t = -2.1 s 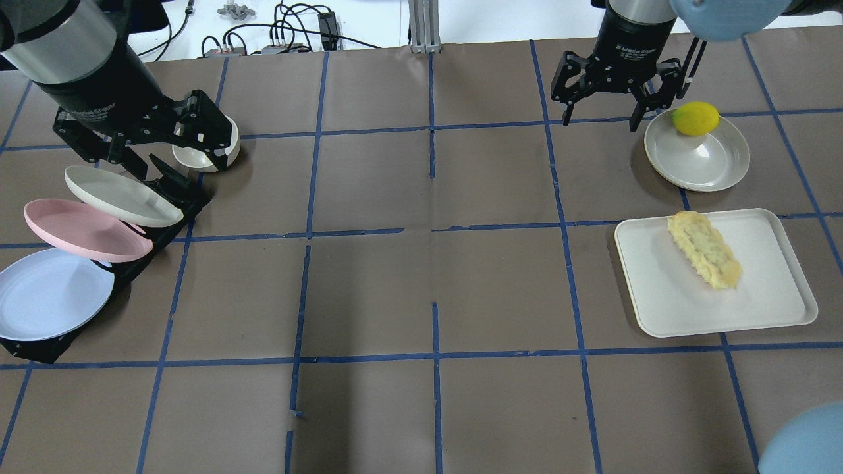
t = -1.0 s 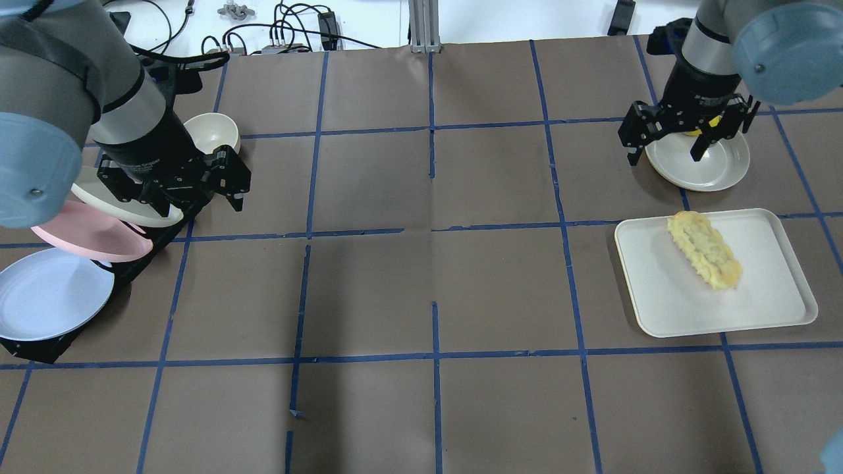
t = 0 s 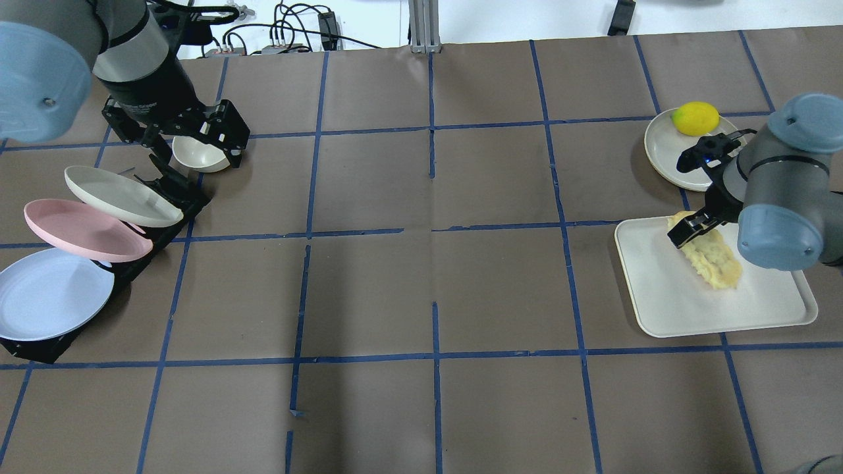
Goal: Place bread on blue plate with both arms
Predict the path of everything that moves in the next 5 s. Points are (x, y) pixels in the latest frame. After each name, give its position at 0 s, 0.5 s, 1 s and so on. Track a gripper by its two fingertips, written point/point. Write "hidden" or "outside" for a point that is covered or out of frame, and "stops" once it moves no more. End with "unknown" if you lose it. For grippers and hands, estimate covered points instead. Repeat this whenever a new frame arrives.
yellow bread: (705, 250) (705, 251) (703, 253) (687, 217) (671, 182) (652, 149) (623, 143) (606, 170) (611, 176) (626, 170) (627, 169)
robot's left gripper: (170, 157)/(235, 161) (167, 160)/(230, 167) (146, 160)/(210, 165) (76, 171)/(144, 177) outside outside outside outside/(10, 268) outside/(15, 270) (4, 273)/(21, 277) (11, 276)/(14, 277)
robot's right gripper: (676, 242)/(717, 222) (671, 253)/(712, 232) (688, 244)/(707, 235) (713, 228)/(717, 226) (692, 194)/(696, 193) (642, 127)/(647, 127) (602, 119)/(607, 119) (599, 151)/(604, 151) (607, 154)/(612, 154) (623, 144)/(628, 143) (622, 147)/(628, 147)

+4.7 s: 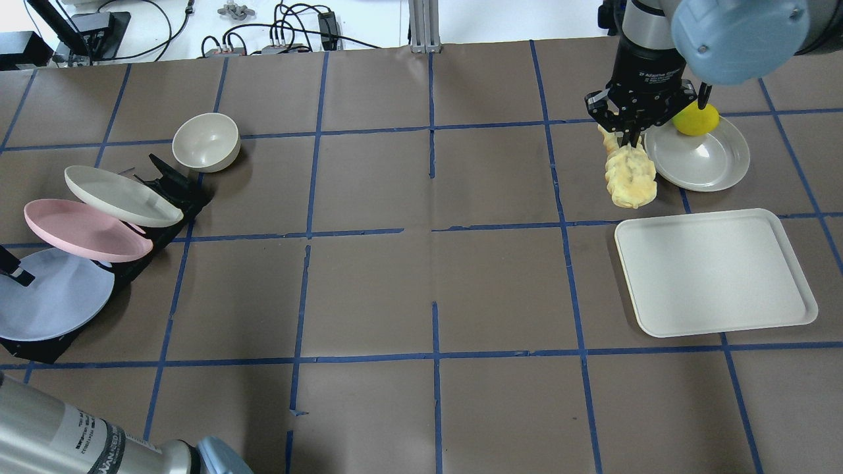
yellow bread: (628, 169) (627, 170) (626, 171) (626, 171) (626, 171) (614, 174) (596, 178) (570, 185) (544, 191) (510, 194) (463, 193)
blue plate: (50, 294) (37, 290) (22, 285) (3, 284) (59, 238) (170, 205) (277, 191) (335, 199) (393, 207) (424, 213) (420, 216)
robot's left gripper: (8, 276)/(22, 279) (8, 275)/(10, 275) outside outside outside (126, 167)/(129, 167) (267, 153)/(271, 154) (362, 161)/(365, 162) (379, 182)/(382, 182) (366, 172)/(386, 172) (300, 142)/(350, 146)
robot's right gripper: (623, 145)/(628, 145) (622, 147)/(627, 147) (620, 148)/(625, 148) (619, 148)/(625, 147) (619, 149)/(625, 148) (608, 148)/(613, 148) (590, 158)/(595, 158) (596, 159)/(601, 159) (569, 170)/(576, 170) (497, 170)/(503, 171) (433, 172)/(438, 173)

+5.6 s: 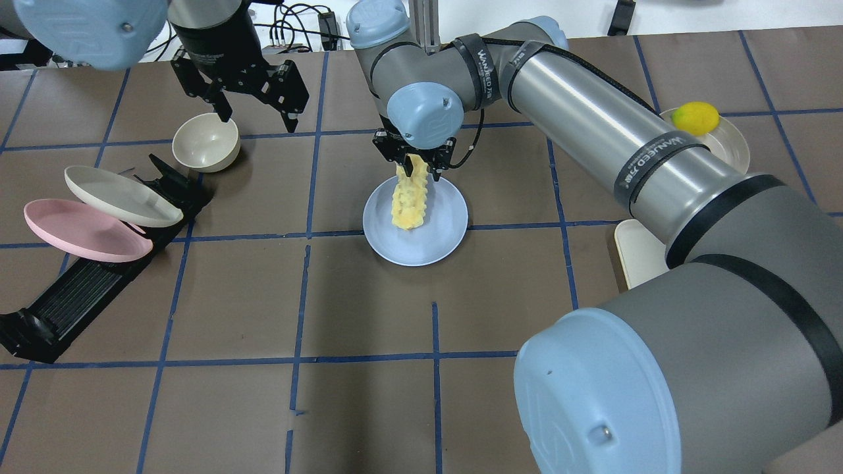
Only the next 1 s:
robot's left gripper: (231, 116)/(292, 126) (202, 115)/(266, 122) (197, 117)/(262, 125)
robot's right gripper: (415, 172)/(434, 176) (425, 144)/(473, 141) (514, 119)/(565, 102)

